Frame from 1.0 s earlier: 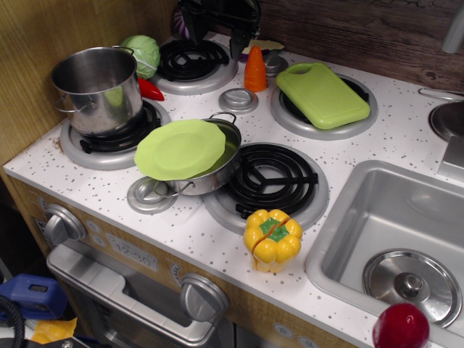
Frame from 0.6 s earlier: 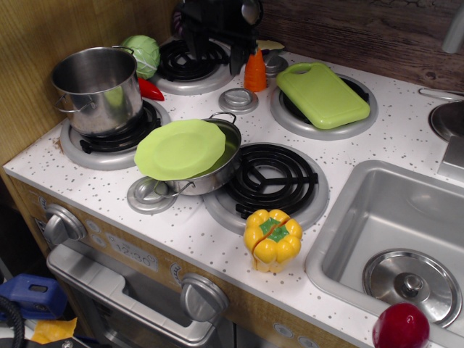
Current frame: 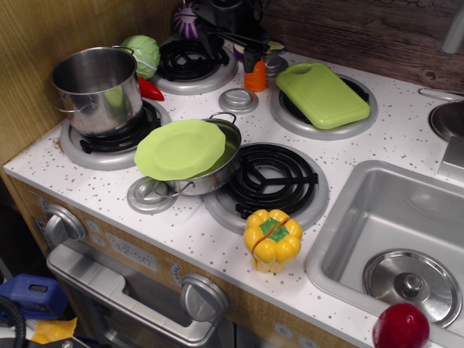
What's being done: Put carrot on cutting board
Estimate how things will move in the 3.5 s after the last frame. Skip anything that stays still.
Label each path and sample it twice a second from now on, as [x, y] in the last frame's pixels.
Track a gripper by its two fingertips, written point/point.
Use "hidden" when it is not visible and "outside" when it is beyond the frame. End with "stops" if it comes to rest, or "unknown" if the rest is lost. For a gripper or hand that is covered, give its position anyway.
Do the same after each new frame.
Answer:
orange toy carrot: [255, 71] [255, 71] [255, 71] [255, 72] [252, 70] [281, 61] [318, 67] [334, 72]
black robot gripper: [212, 57]/[249, 72] [228, 63]/[263, 77] [239, 70]/[272, 84] [243, 70]/[266, 79] [238, 67]/[260, 76] [268, 61]/[293, 68] [304, 67]/[332, 72] [318, 72]/[349, 78]

